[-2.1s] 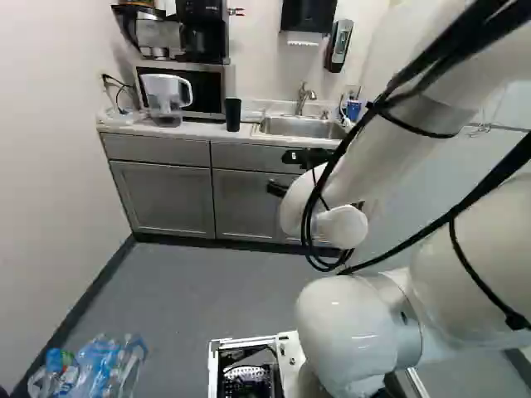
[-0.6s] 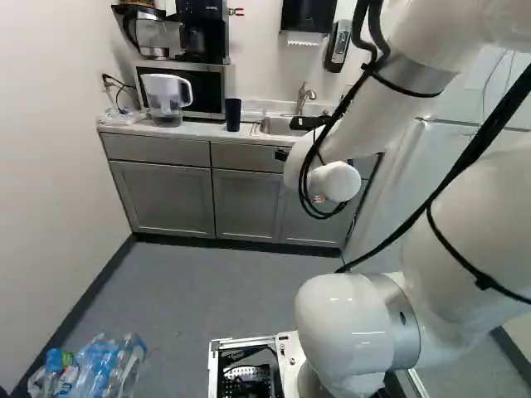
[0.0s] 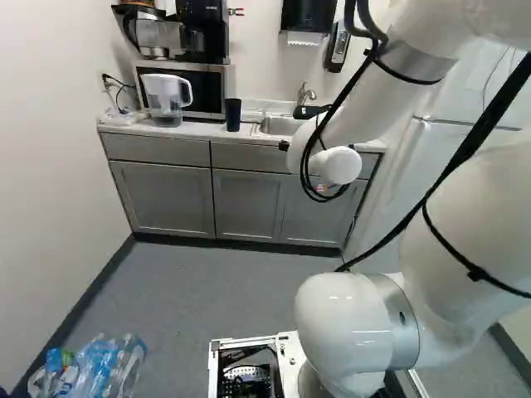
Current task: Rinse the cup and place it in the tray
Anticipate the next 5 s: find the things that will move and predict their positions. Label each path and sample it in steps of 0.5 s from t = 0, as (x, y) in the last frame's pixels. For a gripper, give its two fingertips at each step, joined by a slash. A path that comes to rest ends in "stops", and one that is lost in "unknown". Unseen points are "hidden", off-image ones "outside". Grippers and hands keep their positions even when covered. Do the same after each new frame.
robot gripper: (282, 143)/(327, 147) (285, 136)/(329, 140) (286, 129)/(331, 133) (288, 121)/(332, 125) (289, 113)/(334, 117) (290, 105)/(335, 109) (292, 98)/(336, 102) (292, 92)/(336, 96) (293, 85)/(337, 90) stops

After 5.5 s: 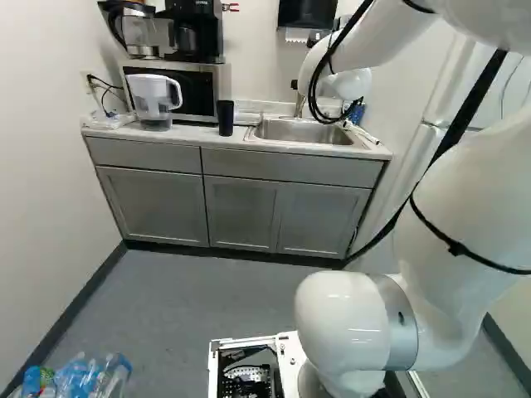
black cup: (226, 118) (218, 120) (209, 122) (201, 123) (202, 124) (207, 125) (211, 125) (215, 125) (222, 128) (225, 130) (225, 134)
metal faucet handle: hidden hidden hidden (292, 90) hidden hidden hidden hidden hidden (337, 97) (340, 98)

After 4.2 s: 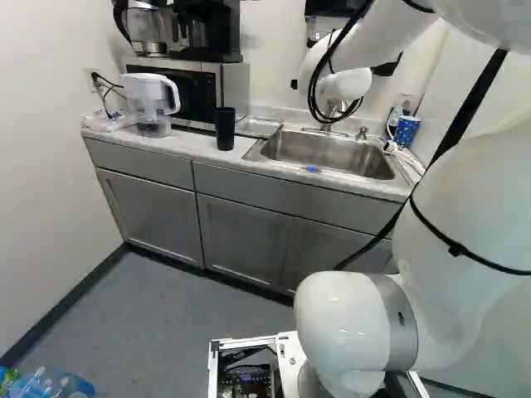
robot gripper: (294, 83)/(338, 87) (294, 83)/(338, 87) (294, 83)/(338, 87) (294, 83)/(338, 87) (294, 84)/(338, 89) (296, 88)/(339, 92) (298, 91)/(341, 95) (302, 93)/(343, 97) (306, 93)/(346, 97) (310, 92)/(348, 95) (313, 88)/(351, 91)

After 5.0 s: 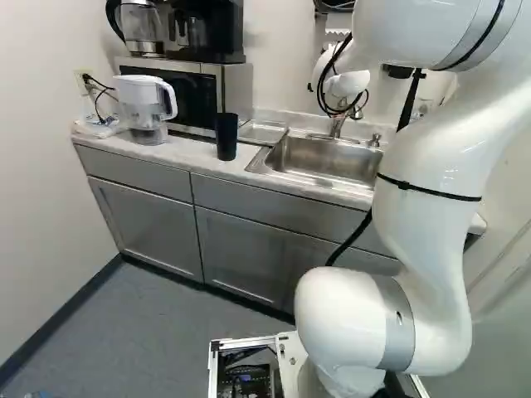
robot gripper: (313, 88)/(351, 91) (313, 85)/(351, 88) (308, 85)/(347, 89) (301, 90)/(343, 94) (297, 101)/(340, 108) (295, 113)/(339, 123) (297, 124)/(342, 131) (307, 136)/(353, 142) (318, 139)/(364, 145) (326, 141)/(373, 148) (324, 140)/(372, 148)

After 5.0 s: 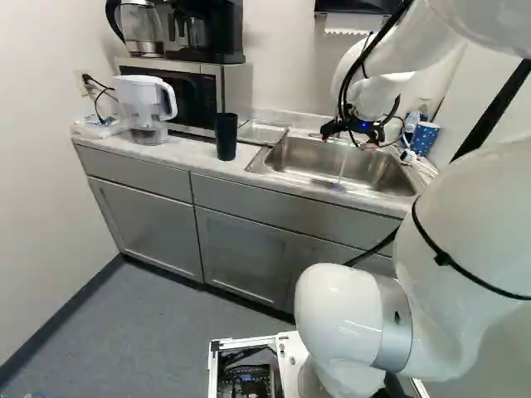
robot gripper: (324, 140)/(372, 148) (314, 140)/(362, 148) (300, 140)/(349, 148) (287, 143)/(336, 149) (273, 145)/(323, 150) (260, 145)/(310, 150) (246, 146)/(297, 150) (231, 147)/(283, 149) (221, 147)/(273, 149) (217, 146)/(269, 149) (214, 145)/(266, 149)

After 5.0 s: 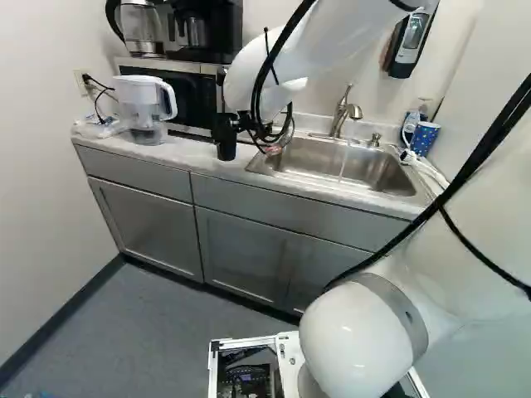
black cup: (226, 136) (226, 136) (226, 136) (226, 136) (226, 136) (226, 136) (226, 136) (232, 127) (242, 115) (255, 111) (268, 111)
robot gripper: (214, 145)/(266, 149) (210, 145)/(262, 149) (208, 145)/(257, 149) (206, 141)/(253, 145) (207, 137)/(250, 141) (213, 136)/(242, 139) (215, 136)/(238, 139) (221, 127)/(243, 129) (232, 115)/(254, 118) (245, 111)/(267, 113) (257, 111)/(280, 113)

